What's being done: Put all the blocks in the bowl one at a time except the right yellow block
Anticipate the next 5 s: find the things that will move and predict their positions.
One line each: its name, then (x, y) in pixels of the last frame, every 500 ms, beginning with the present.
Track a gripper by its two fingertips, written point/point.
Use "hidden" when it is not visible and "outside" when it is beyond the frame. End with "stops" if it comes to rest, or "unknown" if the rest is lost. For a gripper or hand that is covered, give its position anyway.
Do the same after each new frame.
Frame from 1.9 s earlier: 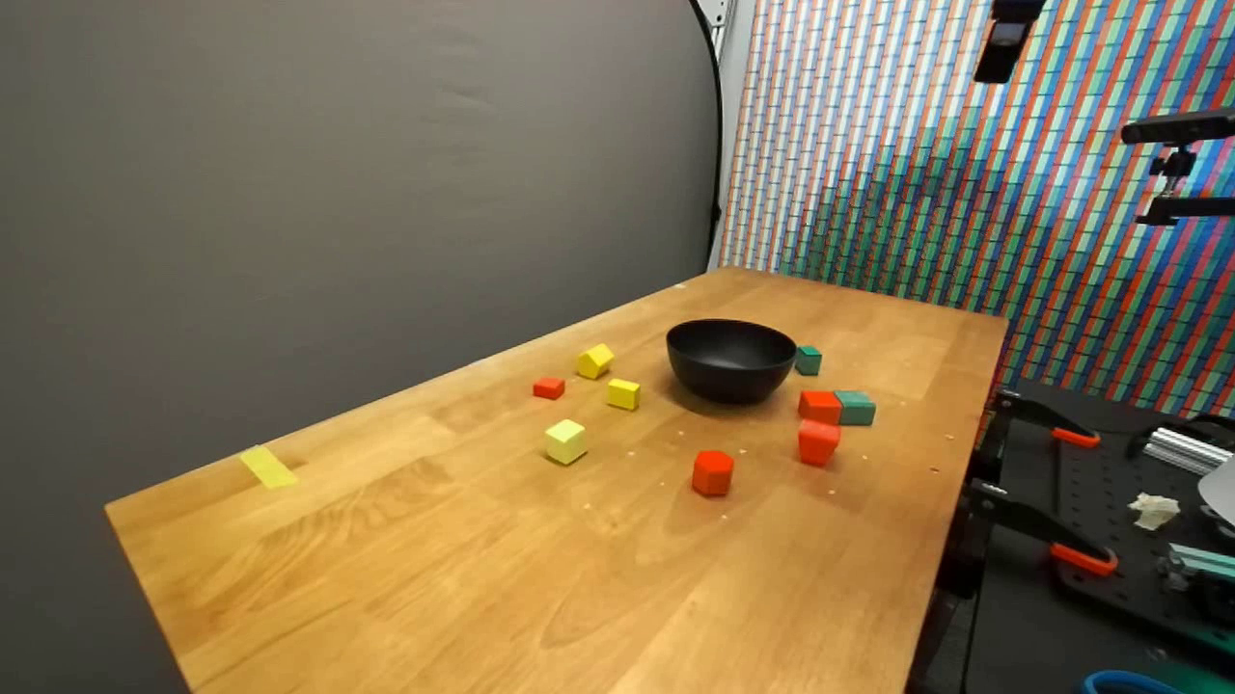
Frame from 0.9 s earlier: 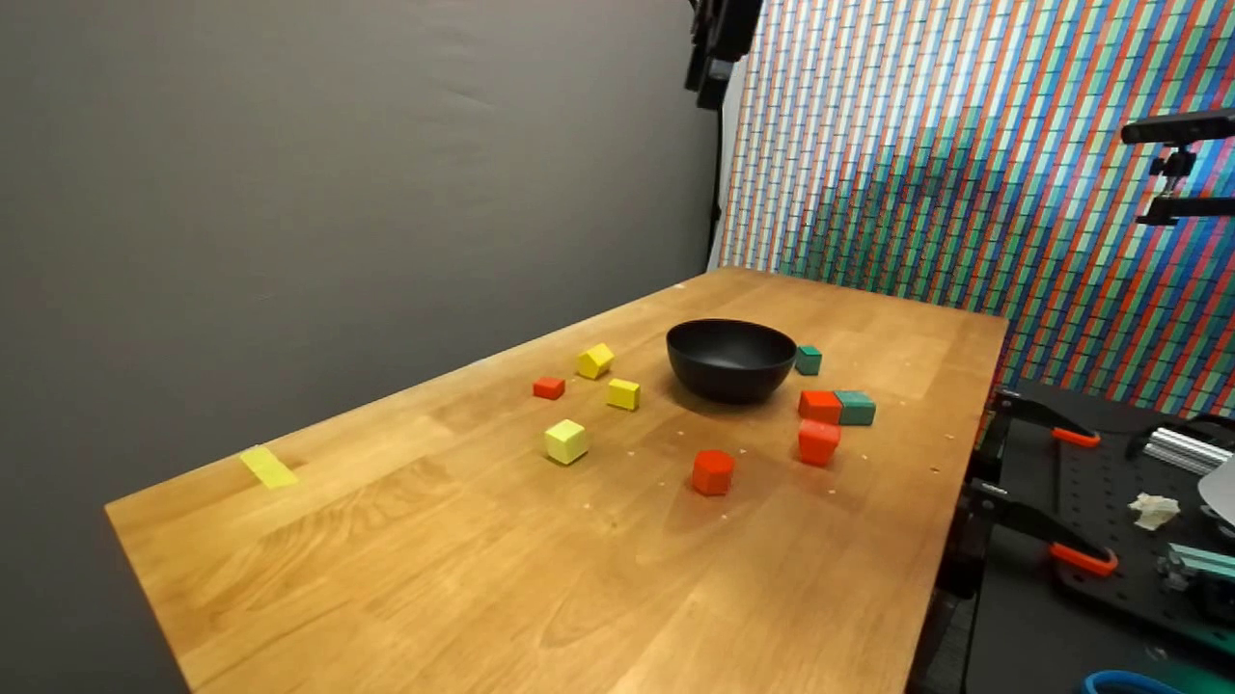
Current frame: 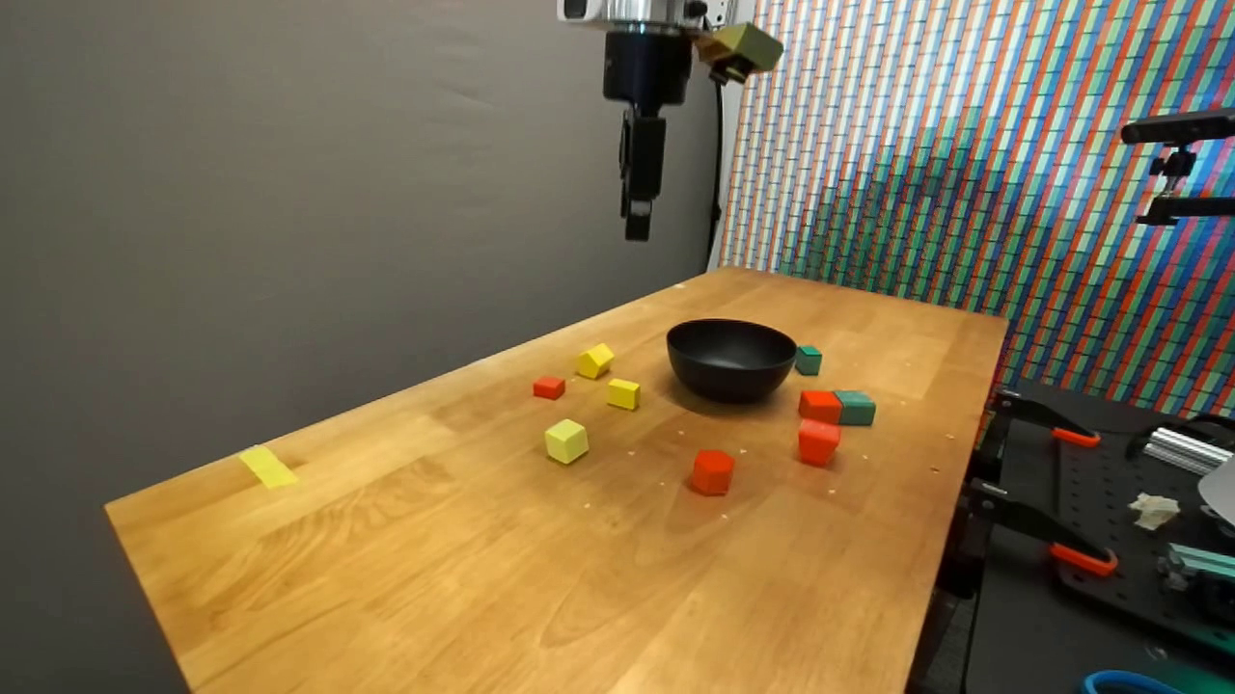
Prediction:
small yellow block: (623, 393) (623, 393) (623, 393) (623, 393) (623, 393) (623, 393) (623, 393) (623, 393) (619, 388) (629, 326) (698, 290)
gripper: (629, 217)/(636, 238) (636, 323)/(635, 351) (641, 358)/(632, 388) (640, 378)/(627, 405) (621, 368)/(615, 376) (649, 285)/(639, 296) (662, 331)/(642, 359) (655, 385)/(637, 411) (622, 389)/(616, 397) (618, 338)/(612, 344) (703, 269)/(697, 274)

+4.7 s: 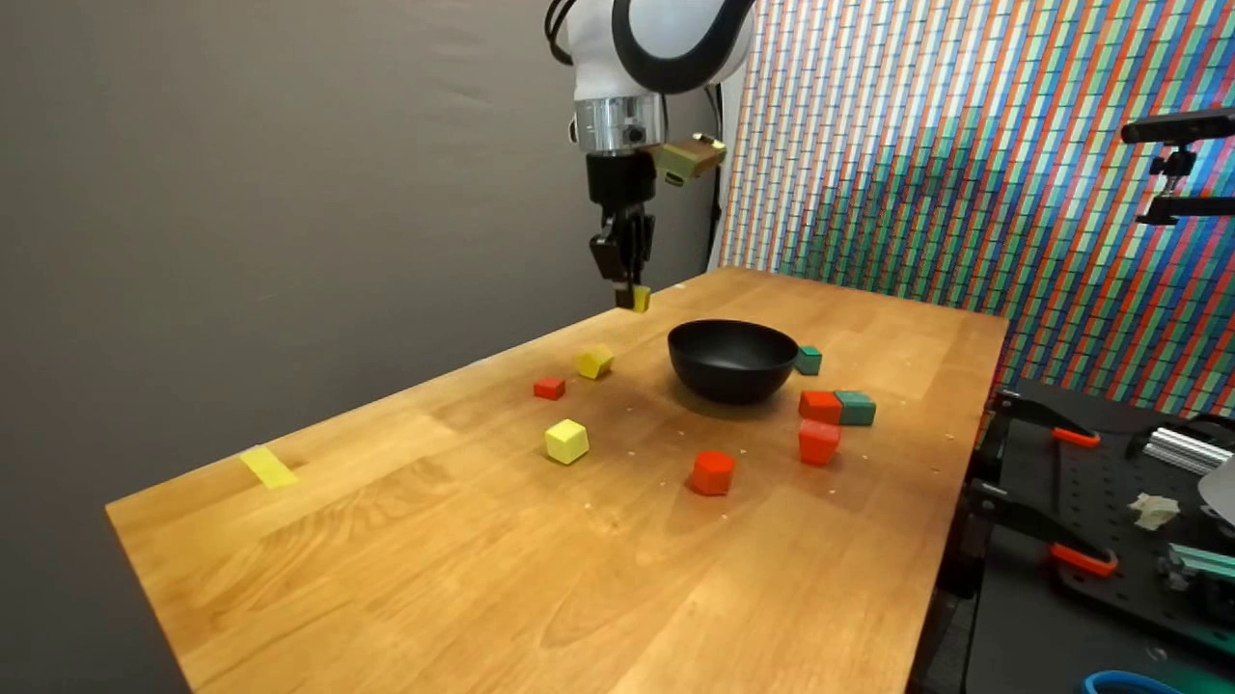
small yellow block: (635, 299) (729, 286) hidden (720, 374) stops
yellow house-shaped block: (594, 360) (594, 360) (594, 360) (594, 360) (594, 360) (594, 360) (594, 354) (593, 343) (608, 337) (667, 345) (726, 353)
gripper: (633, 299)/(627, 306) (730, 284)/(723, 290) (728, 310)/(706, 320) (673, 251)/(640, 273) (649, 264)/(618, 289) (630, 295)/(600, 320) (624, 343)/(599, 370) (607, 361)/(594, 376) (619, 321)/(606, 333) (708, 293)/(692, 303) (747, 329)/(725, 342)

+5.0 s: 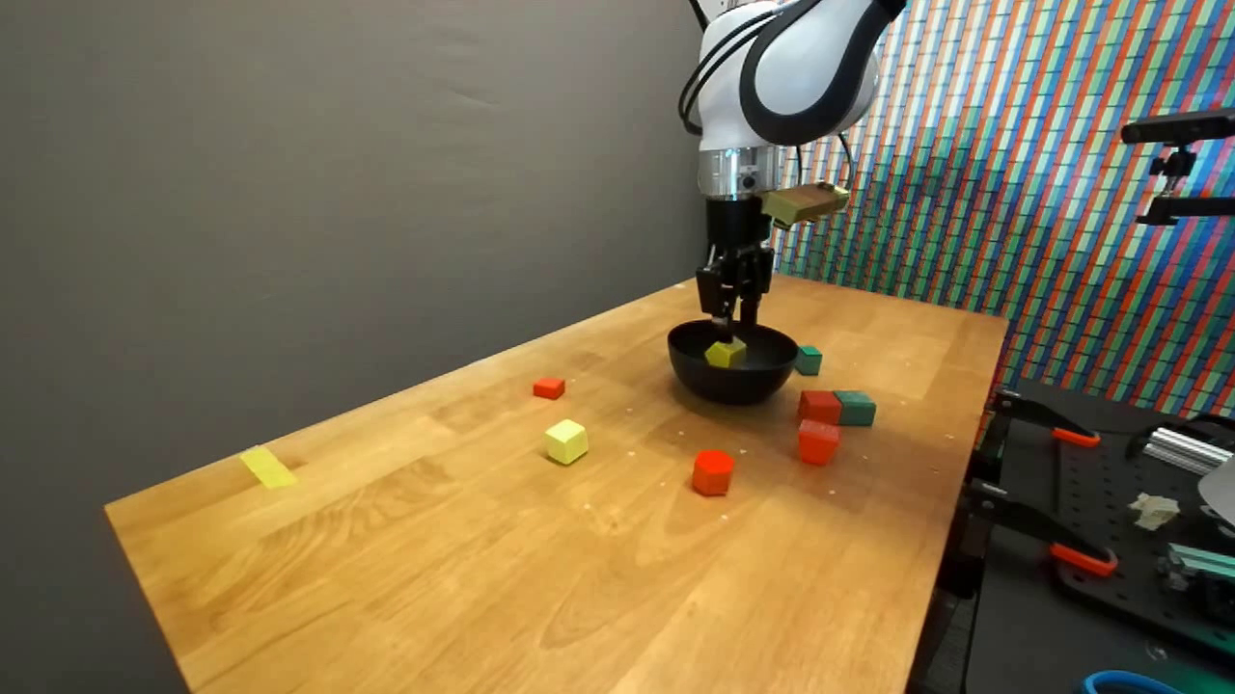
small flat red block: (548, 387) (548, 387) (548, 387) (548, 387) (548, 387) (548, 387) (561, 363) (577, 333) (625, 295) (708, 289) (718, 339)
gripper: (747, 329)/(725, 342) (744, 289)/(711, 309) (745, 245)/(716, 265) (660, 292)/(632, 317) (588, 326)/(557, 350) (567, 363)/(539, 391) (553, 382)/(537, 400) (557, 370)/(547, 381) (624, 289)/(612, 297) (721, 290)/(707, 295) (728, 306)/(703, 313)

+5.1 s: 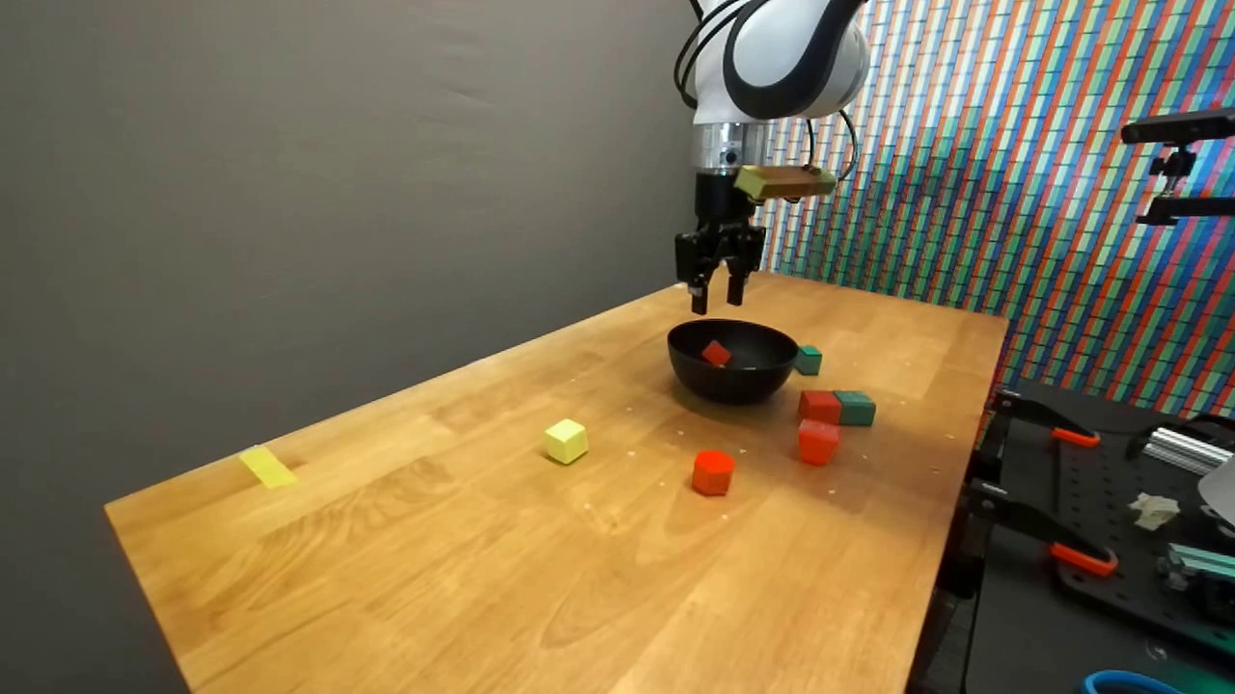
pale yellow cube: (565, 441) (565, 441) (565, 441) (565, 441) (565, 441) (573, 439) (577, 438) (577, 437) (578, 437) (579, 436) (591, 403)
gripper: (733, 305)/(701, 314) (723, 282)/(685, 300) (661, 311)/(630, 335) (605, 379)/(568, 407) (581, 424)/(544, 453) (556, 430)/(542, 442) (567, 382)/(563, 385) (597, 371)/(575, 386) (610, 410)/(571, 441) (596, 433)/(569, 455) (591, 421)/(570, 437)

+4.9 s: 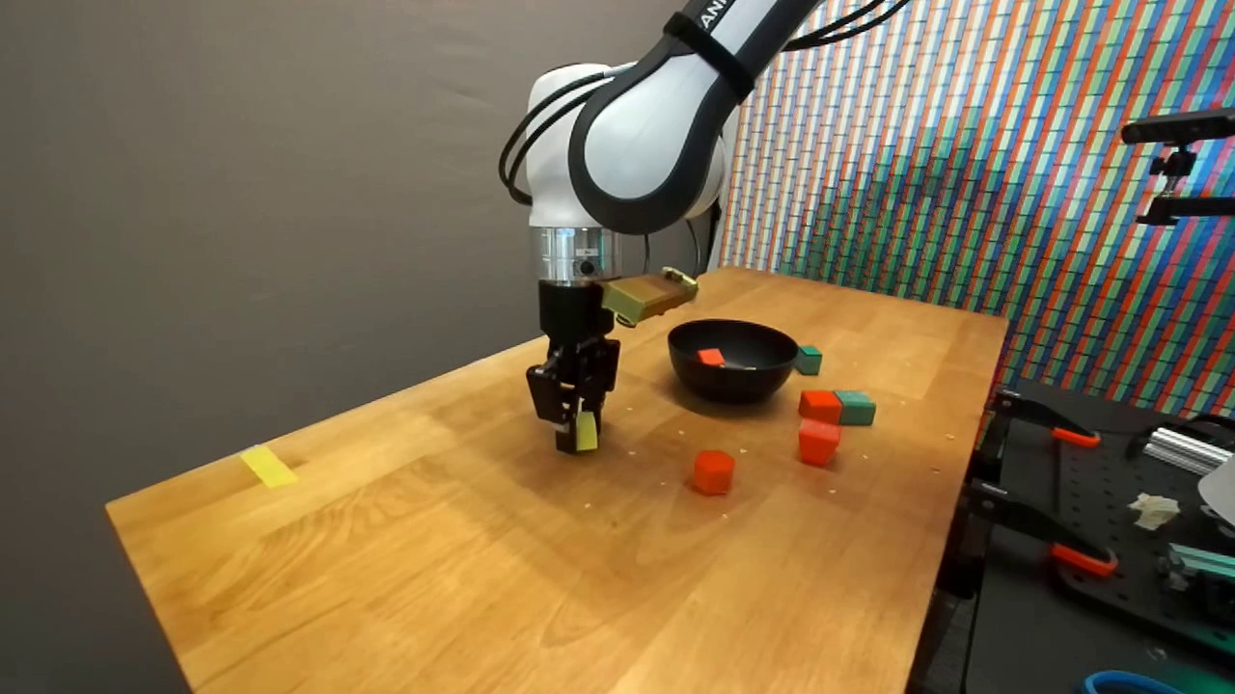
pale yellow cube: (579, 432) (627, 329) (720, 289) (740, 354) (749, 366) (749, 366) (749, 366) (749, 366) hidden (749, 366) (749, 366)
red hexagonal block: (712, 472) (712, 472) (712, 472) (712, 472) (712, 472) (712, 472) (712, 472) (712, 470) (708, 461) (697, 448) (713, 351)
gripper: (589, 433)/(568, 449) (637, 329)/(617, 342) (731, 295)/(710, 304) (736, 321)/(702, 333) (737, 310)/(697, 330) (714, 321)/(687, 352) (735, 394)/(731, 438) (724, 455)/(726, 494) (721, 471)/(723, 489) (713, 464)/(716, 482) (721, 361)/(720, 374)

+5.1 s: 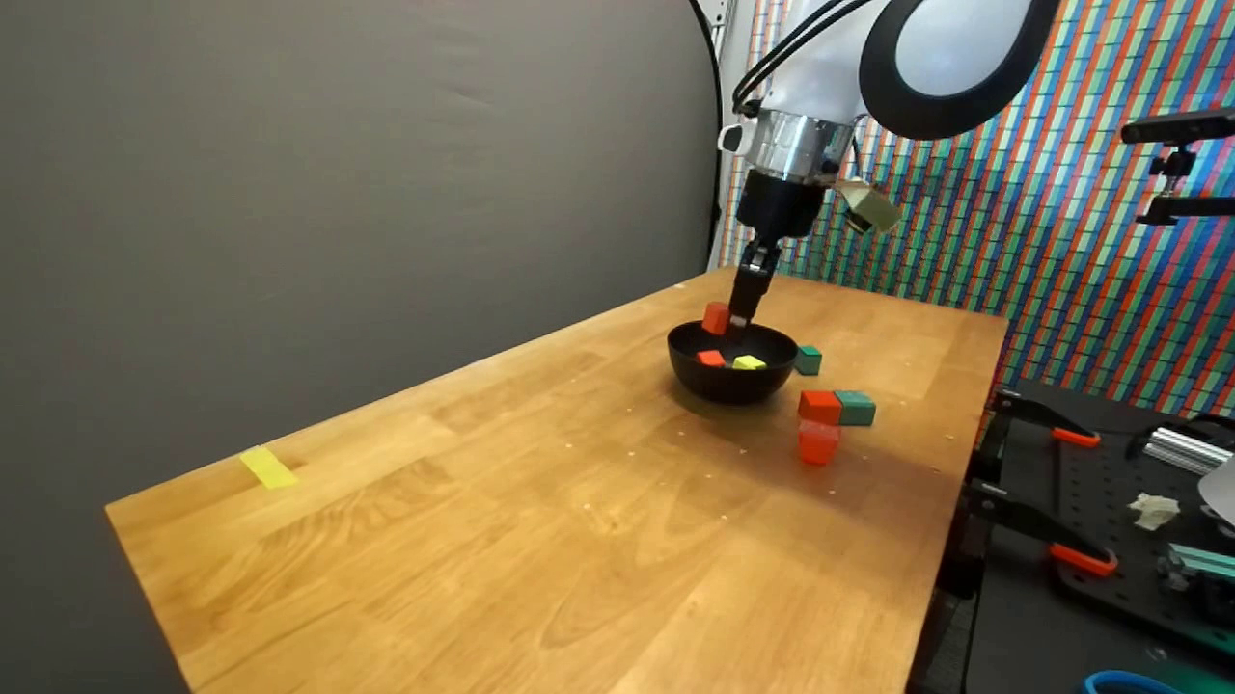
red hexagonal block: (720, 320) (738, 314) (730, 357) stops
gripper: (734, 334)/(730, 345) (754, 325)/(744, 332) (754, 323)/(731, 342) (790, 269)/(764, 297) (797, 267)/(772, 295) (774, 225)/(730, 243) (750, 274)/(700, 286) (758, 315)/(708, 323) (745, 341)/(709, 343) (736, 340)/(709, 340) (731, 279)/(704, 279)

